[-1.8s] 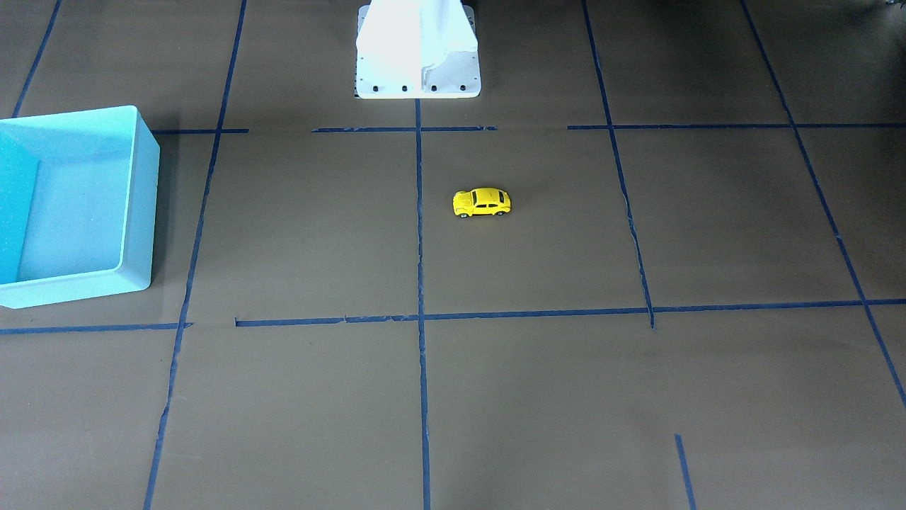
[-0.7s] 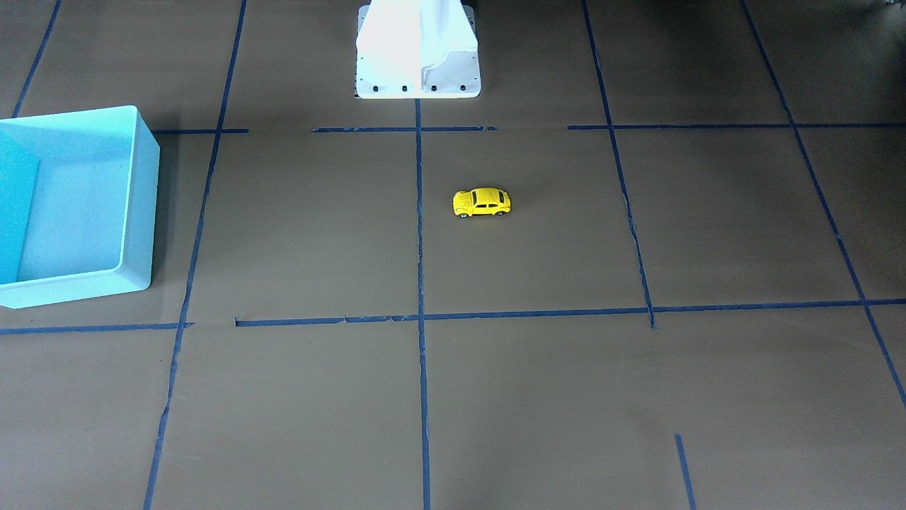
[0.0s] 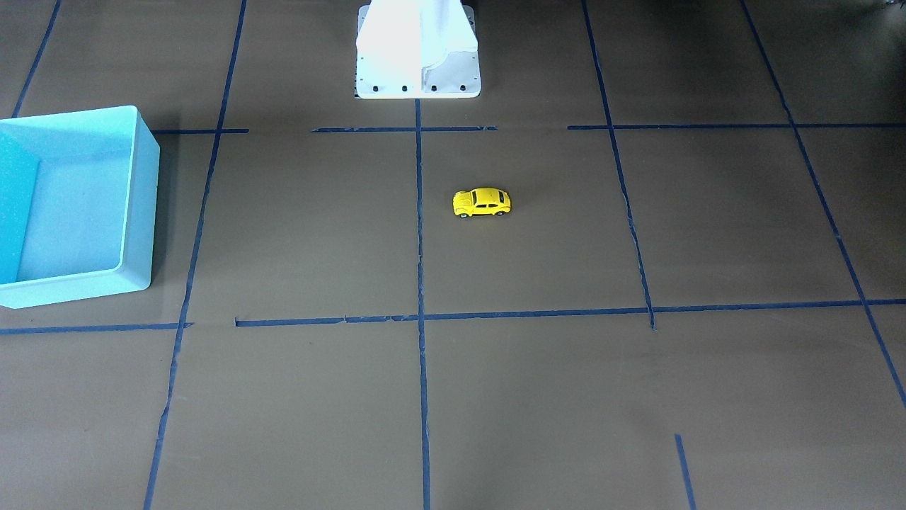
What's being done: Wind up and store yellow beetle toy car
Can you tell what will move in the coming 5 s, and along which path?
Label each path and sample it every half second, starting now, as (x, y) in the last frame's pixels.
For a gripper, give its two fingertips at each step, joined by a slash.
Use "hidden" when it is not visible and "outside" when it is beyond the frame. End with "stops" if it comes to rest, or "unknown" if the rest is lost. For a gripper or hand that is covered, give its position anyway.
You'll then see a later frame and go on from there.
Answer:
robot's left gripper: outside/(875, 147) (875, 190)/(822, 174) (740, 219)/(693, 184) (618, 210)/(588, 165) (522, 197)/(505, 152) (470, 195)/(461, 152) (468, 201)/(459, 161) (475, 212)/(465, 173) (474, 218)/(465, 182) (472, 213)/(464, 179) (469, 209)/(461, 175)

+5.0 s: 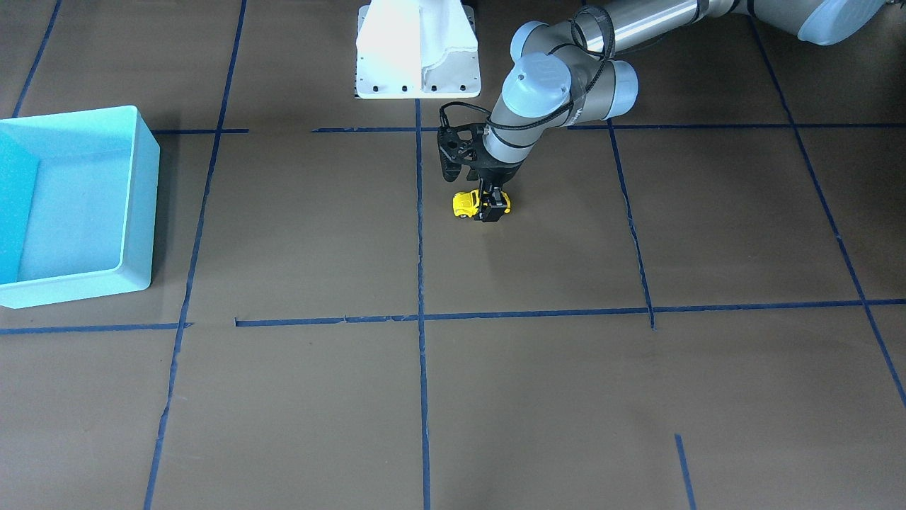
yellow beetle toy car: (481, 204) (481, 199) (478, 194) (470, 191) (461, 191) (451, 193) (449, 193) (462, 191) (476, 188) (481, 188) (471, 188)
robot's left gripper: (469, 209)/(461, 175) (465, 206)/(459, 174) (462, 197)/(458, 179) (454, 192)/(451, 174) (430, 187)/(428, 169) (422, 192)/(421, 175) (430, 192)/(429, 175) (444, 191)/(443, 175) (455, 188)/(454, 171) (460, 187)/(459, 171) (467, 188)/(466, 171)

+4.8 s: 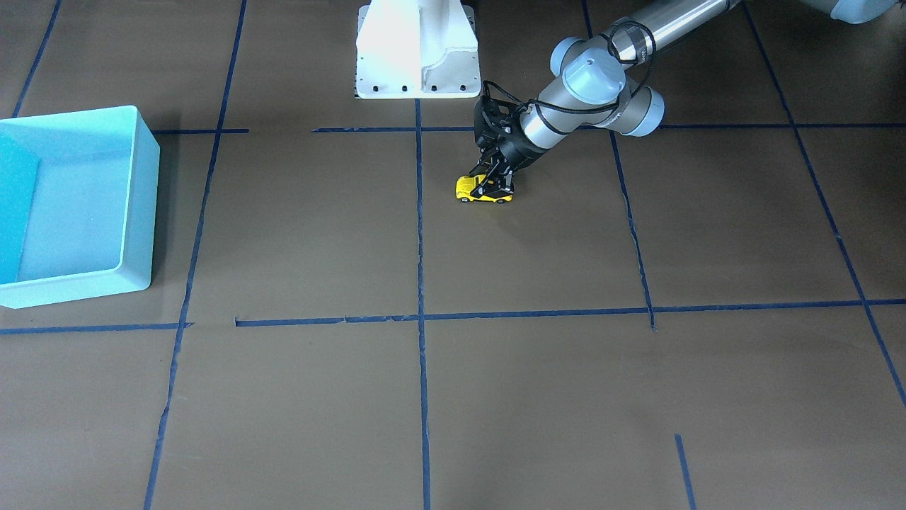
yellow beetle toy car: (484, 188) (444, 187) (395, 186) (329, 186) (263, 187) (241, 187) stops
robot's left gripper: (463, 187)/(462, 171) (482, 190)/(479, 160) (504, 185)/(500, 150) (519, 180)/(513, 145) (549, 172)/(540, 136) (638, 166)/(614, 131) (800, 154)/(748, 129) (903, 100)/(850, 90) outside/(882, 72) outside/(885, 81) outside/(886, 86)

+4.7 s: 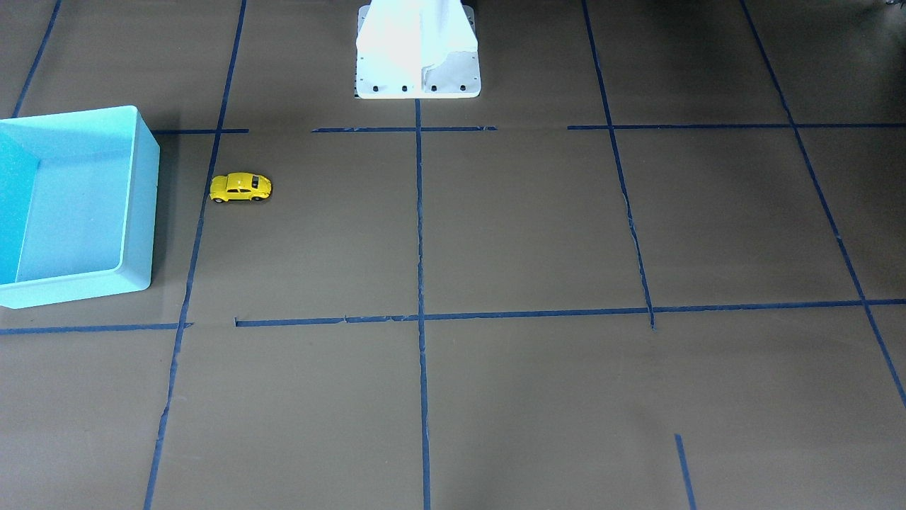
robot's left gripper: outside/(886, 83) outside/(886, 86) outside/(886, 91) outside/(894, 99) outside/(894, 103) stops
robot's right gripper: outside outside (46, 195)/outside (115, 164)/(59, 195) (198, 157)/(151, 196) (231, 148)/(199, 193) (253, 133)/(234, 174) (238, 135)/(230, 172) (236, 137)/(233, 172) (230, 146)/(230, 182) (232, 156)/(235, 192)

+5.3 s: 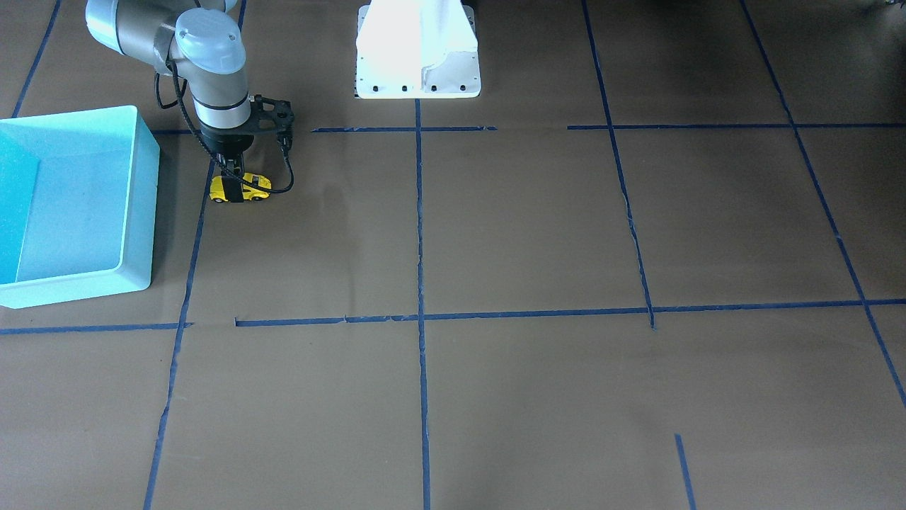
yellow beetle toy car: (241, 187) (241, 187) (239, 187) (237, 186) (217, 184) (163, 181) (108, 177) (74, 178) (79, 191) (83, 203) (91, 210)
robot's right gripper: (235, 158)/(237, 194) (234, 157)/(239, 194) (234, 163)/(237, 193) (232, 173)/(234, 191) (220, 169)/(219, 189) (184, 150)/(181, 172) (102, 157)/(104, 181) (63, 173)/(64, 195) (64, 184)/(62, 206) (76, 194)/(74, 215) (90, 198)/(91, 219)

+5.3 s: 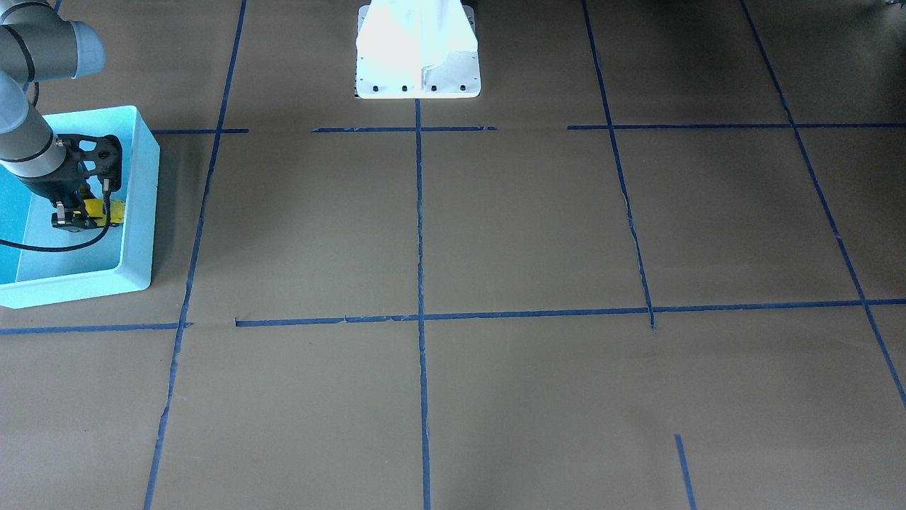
robot's right gripper: (98, 200)/(98, 222) (108, 181)/(109, 223) (88, 170)/(84, 214) (2, 162)/outside outside outside outside outside outside outside outside

